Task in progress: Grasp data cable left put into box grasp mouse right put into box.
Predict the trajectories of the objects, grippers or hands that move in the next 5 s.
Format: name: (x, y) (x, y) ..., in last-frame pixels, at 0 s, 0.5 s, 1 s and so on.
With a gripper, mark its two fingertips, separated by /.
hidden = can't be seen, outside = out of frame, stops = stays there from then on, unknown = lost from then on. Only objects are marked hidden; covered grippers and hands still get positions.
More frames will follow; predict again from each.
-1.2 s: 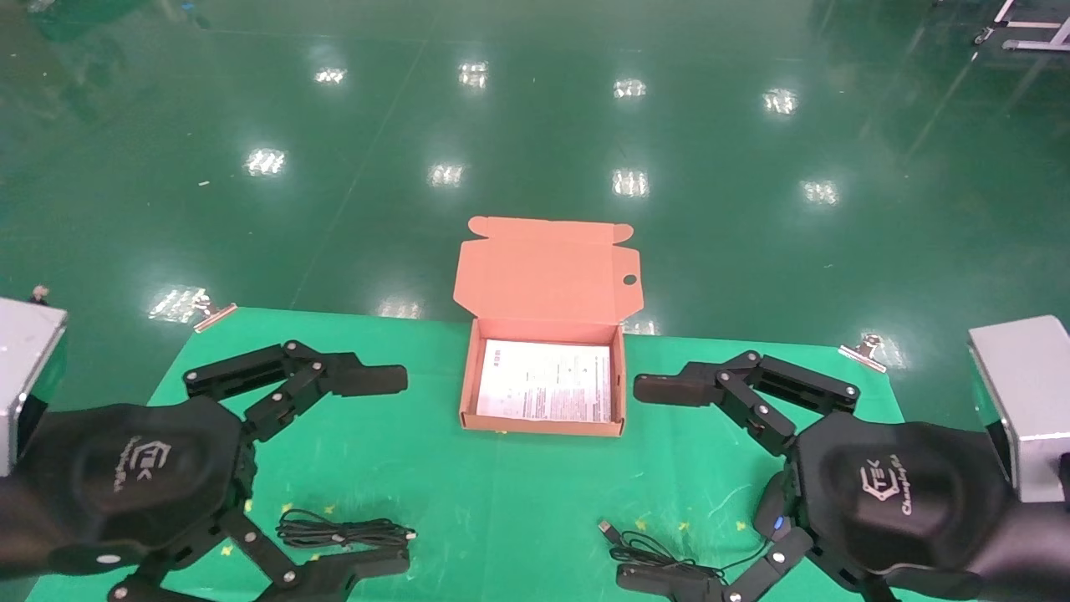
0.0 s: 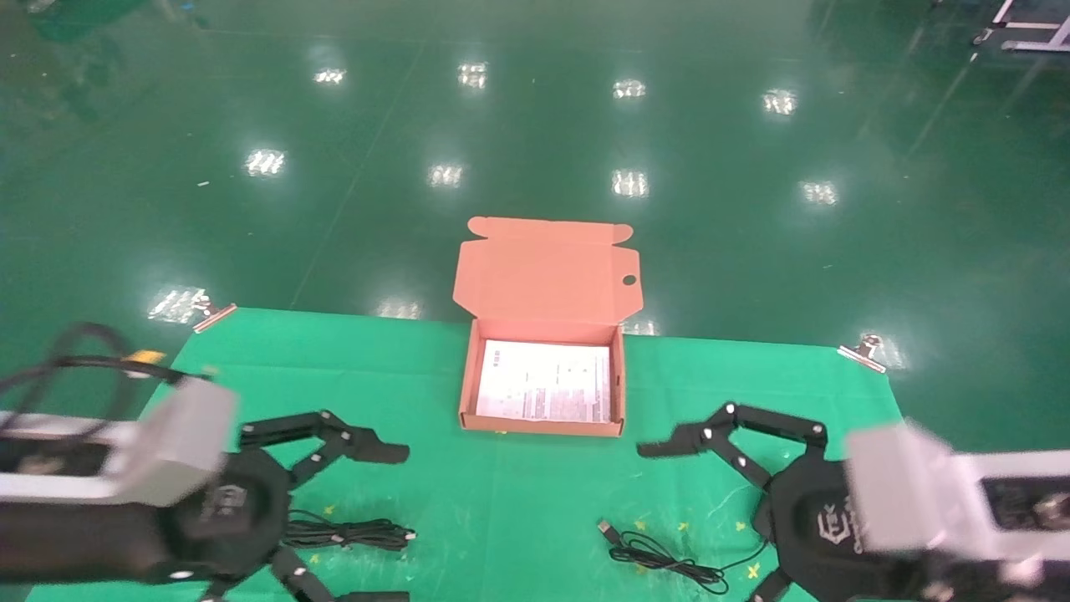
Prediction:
black bundled data cable: (344, 532) (344, 532) (344, 532) (344, 532) (344, 532) (344, 532) (345, 533) (348, 531) (370, 447) (404, 309) (425, 208)
black wired mouse: (781, 505) (781, 505) (781, 505) (781, 505) (781, 505) (781, 505) (781, 505) (781, 505) (727, 430) (637, 306) (587, 233)
robot's left gripper: (399, 592)/(405, 475) outside/(379, 512) (326, 583)/(340, 507) (348, 577)/(347, 510) (351, 569)/(347, 507) (349, 570)/(345, 513) (352, 562)/(349, 522) (353, 550)/(352, 534) (353, 503)/(353, 494) (389, 322)/(389, 313) (419, 209)/(418, 200)
robot's right gripper: outside/(647, 485) outside/(699, 539) outside/(707, 538) outside/(688, 538) outside/(685, 541) outside/(684, 541) (698, 600)/(684, 549) (691, 586)/(685, 564) (707, 525)/(706, 518) (714, 302)/(715, 297) (613, 116)/(614, 110)

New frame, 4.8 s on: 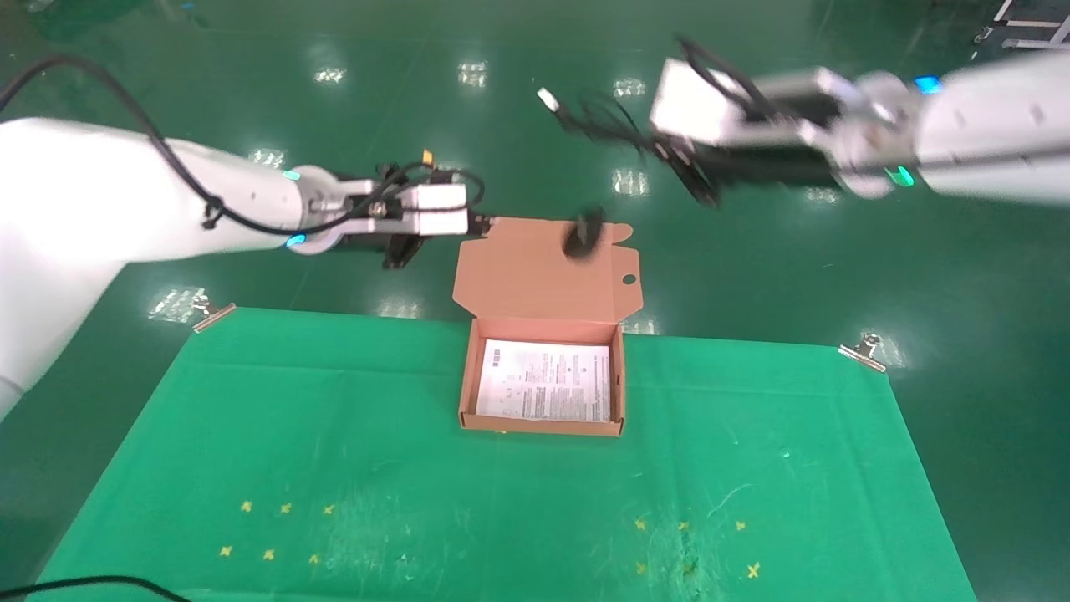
black bundled data cable: (425, 226) (425, 181) (363, 232) (334, 253) (329, 259) (341, 263) (455, 288) (541, 347) (556, 379) (556, 405) (557, 405)
black wired mouse: (583, 231) (594, 237) (535, 301) (507, 350) (505, 370) (510, 376) (523, 386) stops
robot's left gripper: (415, 242)/(414, 233) (410, 201)/(409, 192) (355, 245)/(355, 236) (320, 270)/(319, 261) (318, 272)/(317, 263) (346, 277)/(345, 269) (456, 299)/(456, 291) (537, 350)/(538, 342) (550, 370)/(552, 360) (540, 335)/(541, 311) (498, 246)/(492, 193)
robot's right gripper: (650, 171)/(651, 166) (587, 113)/(589, 107) (549, 214)/(550, 208) (514, 271)/(515, 266) (537, 311)/(538, 306) (541, 328)/(543, 320) (616, 305)/(623, 282) (710, 286)/(729, 236) (724, 293)/(748, 229) (724, 274)/(751, 207) (742, 213)/(770, 139)

